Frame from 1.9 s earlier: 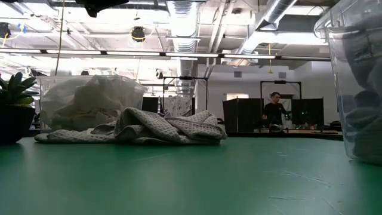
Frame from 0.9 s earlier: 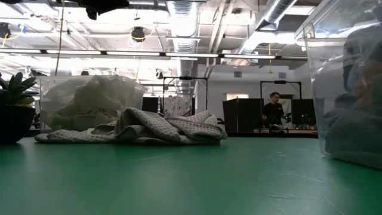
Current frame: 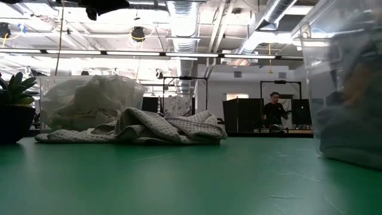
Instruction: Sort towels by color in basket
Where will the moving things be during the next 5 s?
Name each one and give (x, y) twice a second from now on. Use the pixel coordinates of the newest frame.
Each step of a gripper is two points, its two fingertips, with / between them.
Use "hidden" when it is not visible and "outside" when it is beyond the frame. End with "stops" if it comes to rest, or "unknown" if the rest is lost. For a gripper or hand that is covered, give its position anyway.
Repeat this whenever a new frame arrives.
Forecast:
dark blue towel: (356, 60) (344, 59) (344, 59) (344, 59) (344, 59) (344, 59) (344, 60) (344, 65) stops
robot's left gripper: (128, 4)/outside (128, 5)/outside (128, 6)/outside (128, 6)/outside (128, 6)/outside (128, 7)/outside (128, 9)/(129, 1) (128, 9)/(129, 1) (128, 10)/(128, 2) stops
robot's right gripper: outside outside outside (362, 31)/(367, 40) outside outside outside outside outside outside outside

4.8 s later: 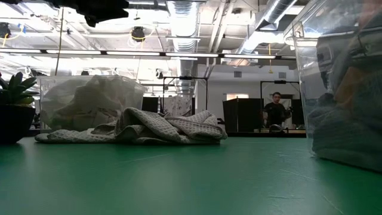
gray waffle towel: (171, 126) (171, 126) (171, 126) (171, 126) (171, 126) (171, 126) (171, 126) (171, 126) (173, 123) (175, 119) (175, 105)
dark blue towel: (344, 64) (344, 64) (344, 64) (343, 63) (343, 62) (343, 62) (342, 61) (341, 60) stops
robot's left gripper: (128, 14)/(128, 6) (128, 12)/(128, 5) (128, 12)/(128, 5) (128, 12)/(128, 5) (127, 13)/(128, 7) (128, 13)/(128, 6) (127, 13)/(128, 6) (128, 13)/(128, 6) (124, 20)/(124, 13) (129, 25)/(129, 19) (159, 27)/(158, 22)
robot's right gripper: outside outside outside outside (381, 63)/(377, 64) outside outside (247, 7)/(253, 17) (183, 114)/(188, 115) (184, 121)/(184, 121) (184, 17)/(184, 18)

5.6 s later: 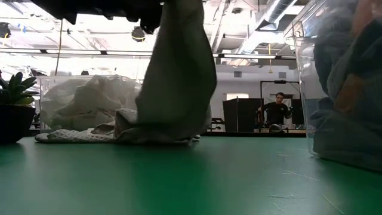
gray waffle towel: (174, 81) (179, 62) (184, 44) (151, 28) (103, 29) (86, 27) (85, 31) (103, 58) (107, 66) (105, 78) (103, 90)
robot's left gripper: (182, 11)/outside (192, 29)/(192, 19) (190, 23)/(190, 23) outside (109, 7)/(109, 7) (102, 1)/(102, 1) (97, 1)/(97, 1) (114, 47)/(114, 47) (116, 74)/(116, 74) (107, 98)/(107, 98) (102, 121)/(103, 121)
robot's right gripper: outside outside outside outside (233, 27)/(236, 31) (229, 33)/(232, 36) (226, 33)/(229, 35) (223, 28)/(226, 31) (225, 24)/(228, 27) stops

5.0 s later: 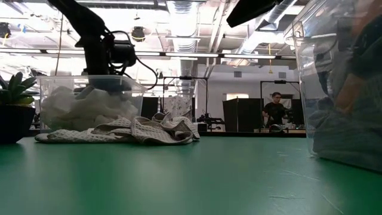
gray waffle towel: (103, 90) (99, 87) (99, 78) (98, 81) (95, 88) stops
gray waffle towel: (165, 130) (167, 130) (167, 130) (167, 130) (167, 130) (167, 130) (167, 130) (167, 130) (167, 130) (167, 131) (174, 116)
robot's left gripper: (102, 121)/(103, 121) (101, 108)/(107, 108) (104, 84)/(112, 80) (115, 58)/(123, 52) (94, 105)/(103, 102) (121, 59)/(129, 52) (162, 62)/(163, 58) (173, 100)/(171, 104) (174, 100)/(162, 108) (171, 117)/(161, 124) (170, 122)/(170, 122)
robot's right gripper: (226, 24)/(228, 26) (228, 26)/(230, 29) (227, 26)/(229, 29) (227, 26)/(229, 28) (227, 25)/(229, 28) (228, 26)/(230, 29) (265, 41)/(267, 39) (263, 47)/(265, 44) (263, 44)/(264, 41) (261, 42)/(263, 40) (262, 40)/(264, 38)

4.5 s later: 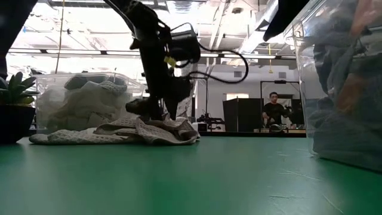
gray waffle towel: (167, 131) (174, 116) (176, 91) (143, 33) (95, 35) (109, 55) (105, 72) (96, 82) (98, 86) (99, 79) (100, 73)
robot's left gripper: (171, 117)/(161, 124) (170, 122)/(170, 122) (174, 49)/(174, 49) outside outside (117, 33)/(117, 33) (98, 69)/(98, 69) (89, 96)/(89, 96) (91, 105)/(94, 106) (96, 82)/(100, 82) (109, 60)/(116, 58)
robot's right gripper: (261, 42)/(263, 40) (262, 40)/(264, 38) (263, 38)/(264, 36) (261, 37)/(263, 36) (261, 37)/(262, 35) (257, 34)/(259, 32) (253, 33)/(255, 32) (250, 34)/(252, 33) (252, 31)/(254, 31) (254, 27)/(256, 27) (254, 28)/(255, 28)

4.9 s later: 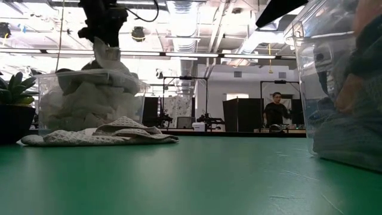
gray waffle towel: (97, 87) (97, 87) (97, 87) (97, 88) (95, 90) (95, 90) (94, 90) (88, 89) stops
gray waffle towel: (100, 72) (99, 76) (98, 78) (98, 79) (94, 84) (93, 84) (92, 83) (84, 82) stops
robot's left gripper: (110, 57)/(117, 54) (95, 74)/(98, 79) (98, 54)/(101, 55) (108, 82)/(113, 83) (104, 94)/(110, 93) (111, 82)/(118, 83) (102, 101)/(109, 103) (88, 103)/(97, 104) (89, 96)/(96, 99) (119, 56)/(124, 54) (136, 60)/(129, 60)

